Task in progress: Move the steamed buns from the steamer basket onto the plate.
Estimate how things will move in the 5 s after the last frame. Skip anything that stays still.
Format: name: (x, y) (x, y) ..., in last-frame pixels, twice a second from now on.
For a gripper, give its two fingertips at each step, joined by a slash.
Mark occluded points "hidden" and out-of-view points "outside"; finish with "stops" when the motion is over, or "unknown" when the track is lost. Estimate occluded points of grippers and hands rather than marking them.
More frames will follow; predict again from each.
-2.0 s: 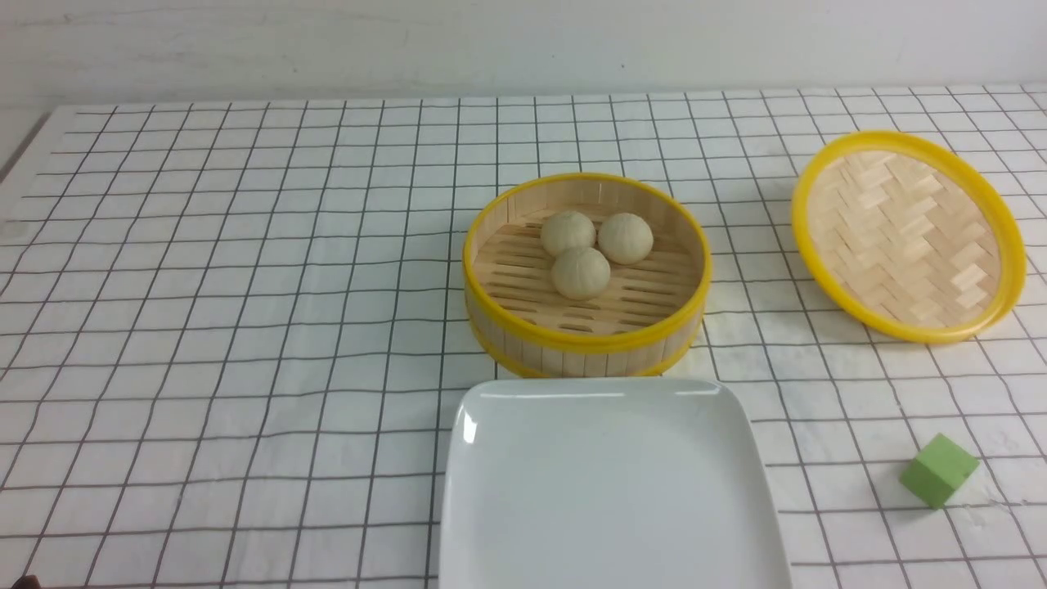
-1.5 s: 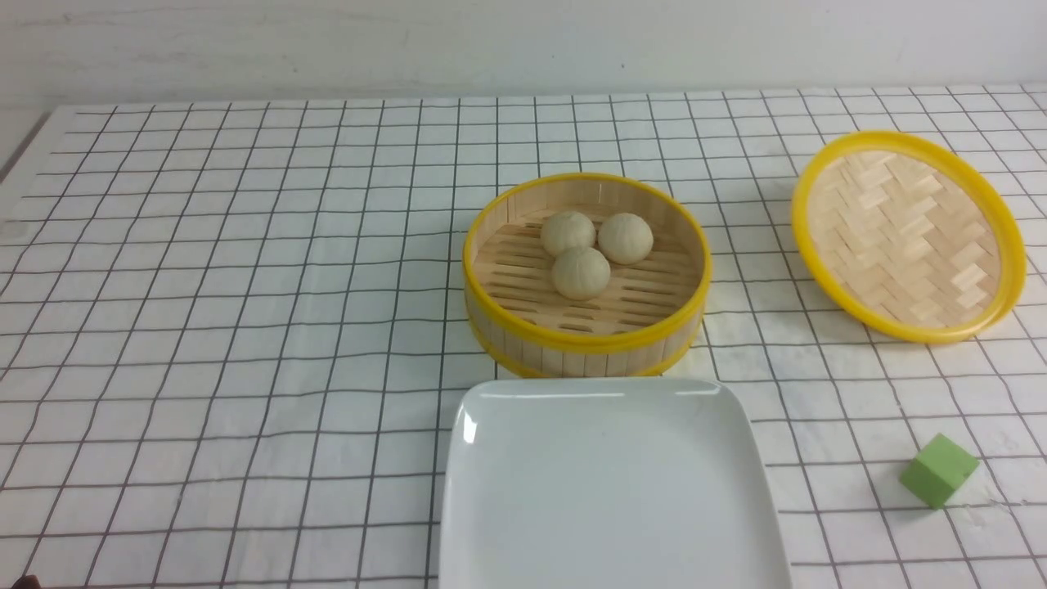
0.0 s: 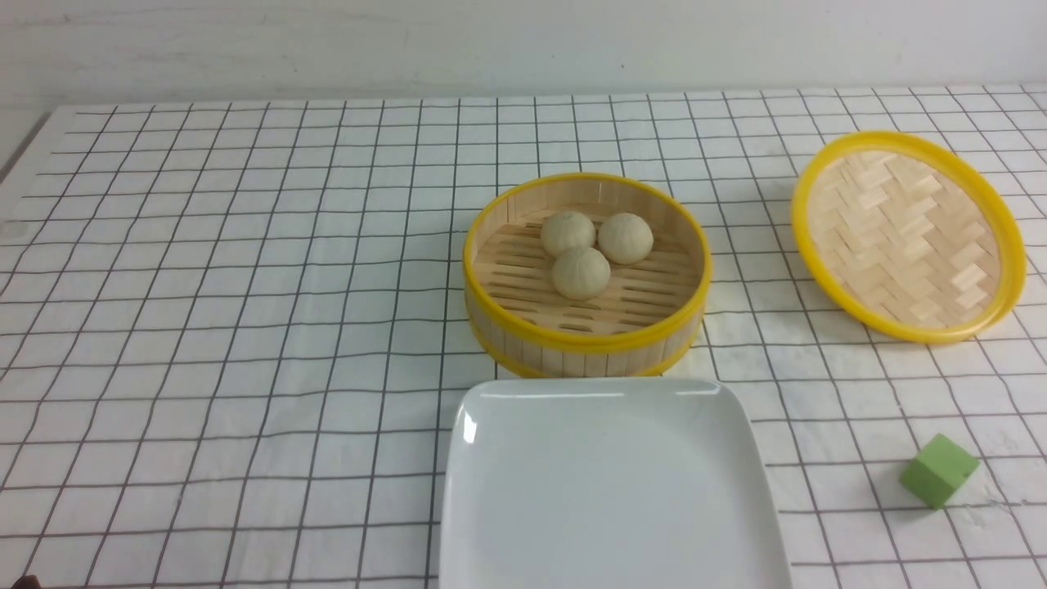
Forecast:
robot's left gripper: outside outside outside outside outside outside/(1, 574) outside outside (4, 317)/(50, 313) (73, 258)/(123, 266) (30, 180)/(81, 176)
robot's right gripper: outside outside outside outside outside outside outside outside outside (947, 208)/(969, 195) (879, 156)/(896, 145)

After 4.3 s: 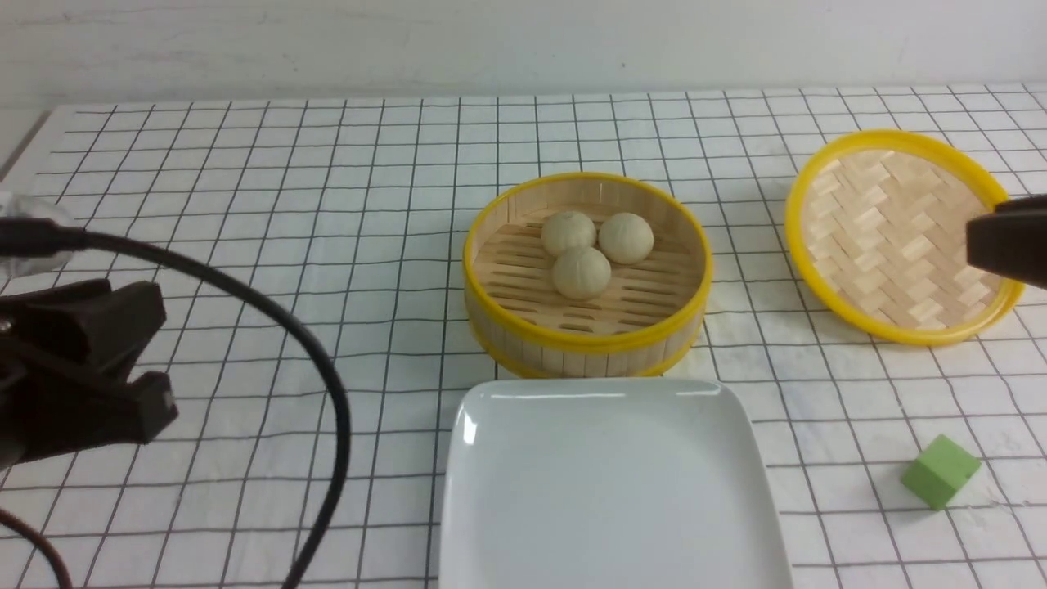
robot's left gripper: (108, 295)/(155, 301) (6, 192)/(62, 196) (91, 175)/(137, 172) (109, 190)/(151, 183) (170, 269)/(208, 263) (172, 270)/(209, 265) (169, 269)/(207, 265) (154, 273)/(193, 268) stops
robot's right gripper: (974, 241)/(997, 228) (910, 200)/(930, 187) (855, 104)/(869, 93) (746, 152)/(758, 140) (679, 187)/(692, 177) (623, 231)/(636, 220) (632, 237)/(647, 225) (618, 221)/(647, 195) (620, 216)/(641, 197) (617, 242)/(637, 225) (627, 220)/(628, 219)

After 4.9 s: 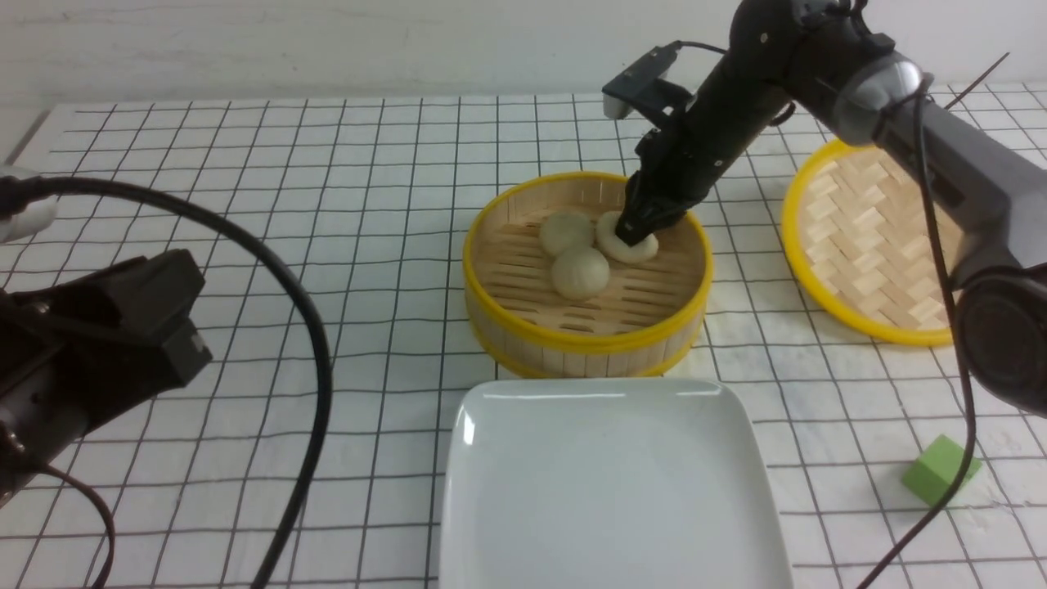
white steamed bun: (627, 239) (664, 191) (692, 216) (683, 465) (678, 440) (669, 437) stops
robot's left gripper: (151, 272)/(190, 267) (136, 275)/(176, 270) (103, 277)/(146, 271) (101, 277)/(144, 271) (101, 276)/(144, 271) (100, 276)/(143, 271) (101, 276)/(144, 271) (299, 274)/(335, 277) (412, 154)/(445, 154) (489, 186)/(518, 186) (557, 195)/(585, 190)
robot's right gripper: (625, 234)/(627, 233) (646, 67)/(648, 66) (689, 283)/(691, 282) (675, 443)/(677, 442) (677, 433)/(681, 429) (646, 377)/(695, 339) (797, 141)/(861, 94) (943, 186)/(1020, 134) (947, 187)/(1024, 134) (952, 215)/(1027, 159) (953, 214)/(1028, 159)

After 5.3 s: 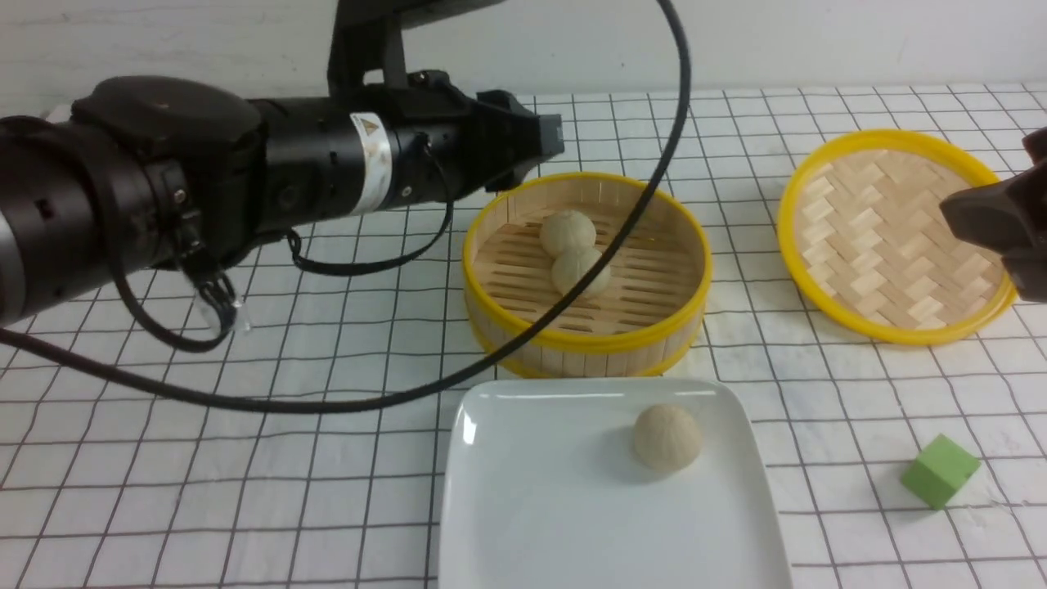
robot's left gripper: (520, 139)/(550, 135) (175, 13)/(218, 16) (314, 277)/(348, 288) (472, 98)/(508, 107) (452, 113)/(489, 121) (499, 208)/(552, 214) (530, 212)/(580, 221) (566, 239)/(611, 249) (575, 246)/(617, 257) (590, 254)/(594, 255) (583, 267)/(598, 272)
robot's right gripper: (952, 215)/(1028, 159) (940, 220)/(1014, 168) (939, 219)/(1013, 166) (939, 219)/(1013, 167) (935, 221)/(1009, 169) (931, 223)/(1004, 172) stops

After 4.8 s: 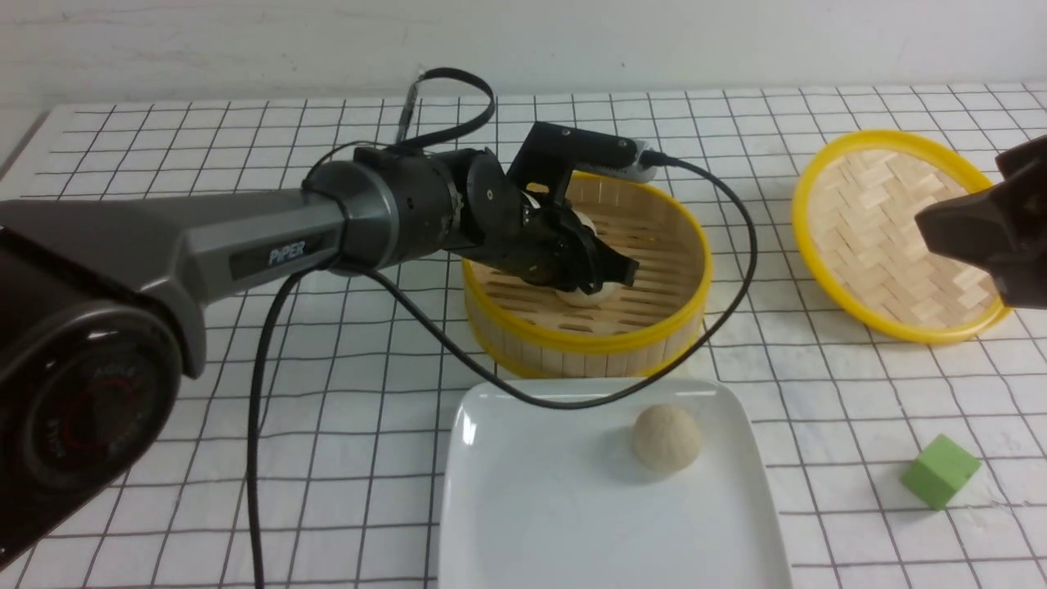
white steamed bun: (584, 280) hidden hidden (595, 227) (560, 182) (522, 347) (542, 424) (574, 442) (578, 452) (586, 463) (591, 470)
robot's left gripper: (589, 268)/(593, 269) (570, 265)/(613, 278) (589, 264)/(592, 265) (592, 207)/(595, 208) (552, 152)/(555, 153) (517, 311)/(521, 311) (538, 402)/(542, 403) (576, 420)/(579, 421) (569, 417)/(598, 429) (580, 335)/(617, 348) (589, 169)/(629, 182)
robot's right gripper: (927, 228)/(999, 178) (927, 226)/(1000, 177) (925, 221)/(998, 171) (925, 221)/(998, 171) (926, 220)/(999, 171) (924, 222)/(997, 173) (920, 226)/(992, 177) (920, 227)/(992, 179) (919, 228)/(991, 180) (911, 232)/(981, 185) (910, 233)/(979, 185)

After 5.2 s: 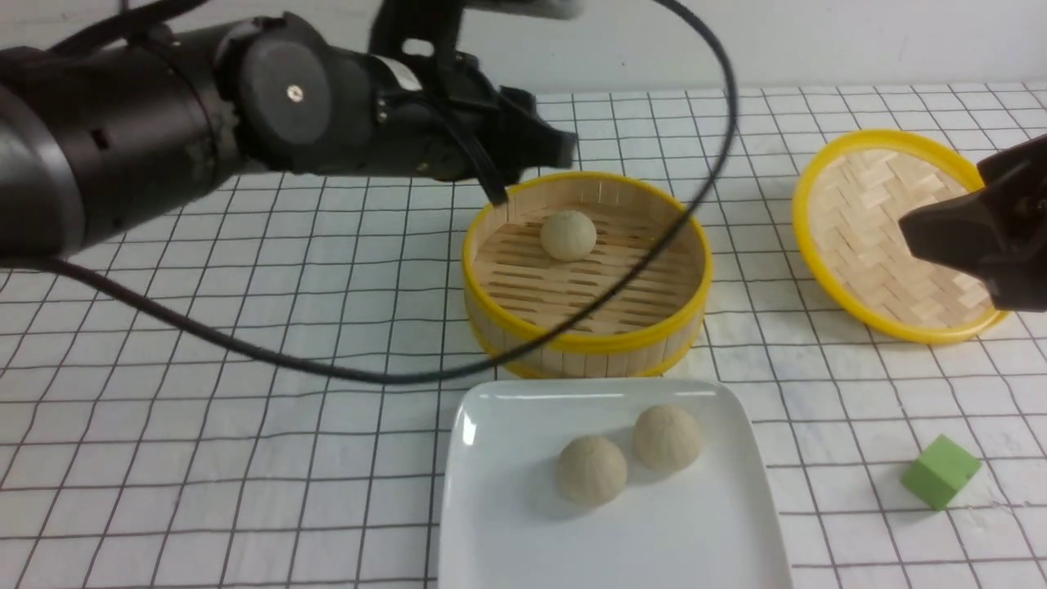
white steamed bun: (568, 236) (568, 236) (568, 236) (568, 236) (568, 236) (557, 266) (545, 303) (532, 340) (523, 383) (514, 426) (507, 448)
robot's left gripper: (506, 131)/(545, 139) (512, 135)/(547, 137) (546, 194)/(577, 197) (553, 210)/(582, 214) (565, 221)/(575, 222) (571, 125)/(573, 126) (479, 47)/(482, 46) (528, 305)/(532, 305) (499, 429)/(503, 430) (516, 426)/(519, 428) (507, 426)/(517, 431)
robot's right gripper: (910, 233)/(979, 185) (908, 230)/(978, 182) (909, 230)/(978, 182) (903, 235)/(972, 187) (892, 243)/(960, 195) (893, 243)/(959, 195) (887, 246)/(953, 199) (888, 257)/(953, 209) (884, 264)/(947, 216) stops

